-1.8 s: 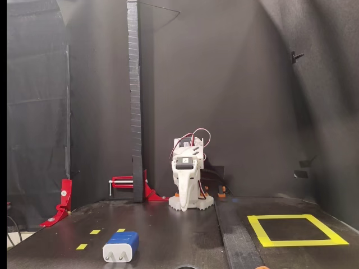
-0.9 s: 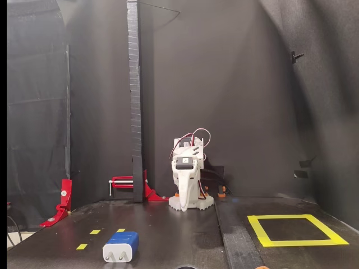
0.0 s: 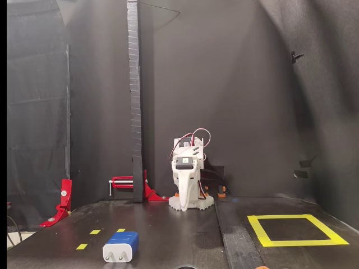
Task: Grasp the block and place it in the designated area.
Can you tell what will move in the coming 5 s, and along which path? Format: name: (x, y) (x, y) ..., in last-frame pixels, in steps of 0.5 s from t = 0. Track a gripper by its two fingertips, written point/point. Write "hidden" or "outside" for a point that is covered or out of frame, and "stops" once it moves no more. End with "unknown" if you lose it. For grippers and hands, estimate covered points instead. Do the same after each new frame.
white robot gripper: (184, 208)/(184, 210) (182, 195)/(182, 193) (179, 162)/(179, 158) (163, 155)/(163, 151) (136, 159)/(137, 154) (126, 168)/(126, 163) (110, 165)/(107, 160) (111, 189)/(107, 186) (119, 201)/(114, 200) (122, 202)/(118, 202) (115, 201)/(117, 202)

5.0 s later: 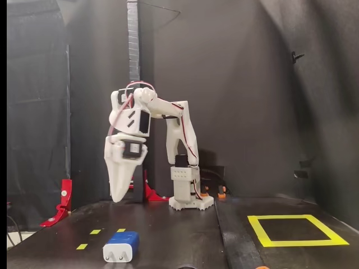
white robot gripper: (115, 201)/(117, 202) (118, 202)/(123, 201) (116, 203)/(134, 204) (111, 202)/(157, 198) (110, 217)/(155, 212) (108, 232)/(153, 226) (107, 245)/(152, 239) (105, 254)/(152, 249) (104, 257)/(147, 252) (104, 257)/(138, 256) (104, 256)/(137, 255)

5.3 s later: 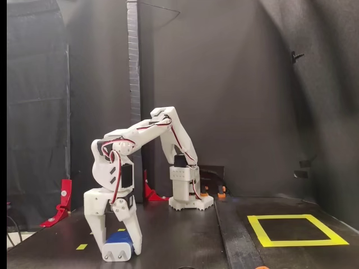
blue and white plug adapter: (119, 246) (123, 214) (139, 182) (153, 180) (186, 188) (234, 186) (265, 180) (276, 190) (281, 211) (284, 221) (285, 222)
white robot gripper: (104, 255)/(137, 254) (110, 223)/(142, 222) (127, 191)/(157, 190) (140, 188)/(169, 187) (172, 196)/(204, 196) (218, 195)/(251, 193) (250, 188)/(279, 186) (261, 198)/(290, 197) (265, 218)/(295, 219) (269, 227)/(299, 229) (269, 222)/(302, 223)

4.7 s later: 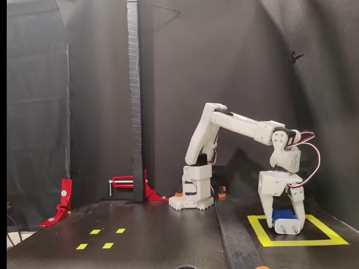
white robot gripper: (270, 228)/(300, 229) (268, 219)/(304, 218) (265, 211)/(308, 207) (261, 199)/(302, 195) (257, 187)/(287, 185) (258, 187)/(263, 187) (261, 188)/(266, 188) (258, 189)/(261, 189) (236, 193)/(239, 193) (195, 193)/(195, 193) (180, 190)/(179, 190)

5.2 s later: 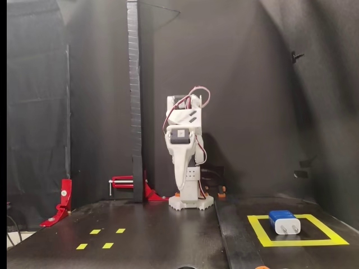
white robot gripper: (181, 189)/(180, 189) (182, 196)/(182, 196) (184, 202)/(183, 203) (185, 208)/(185, 210) stops

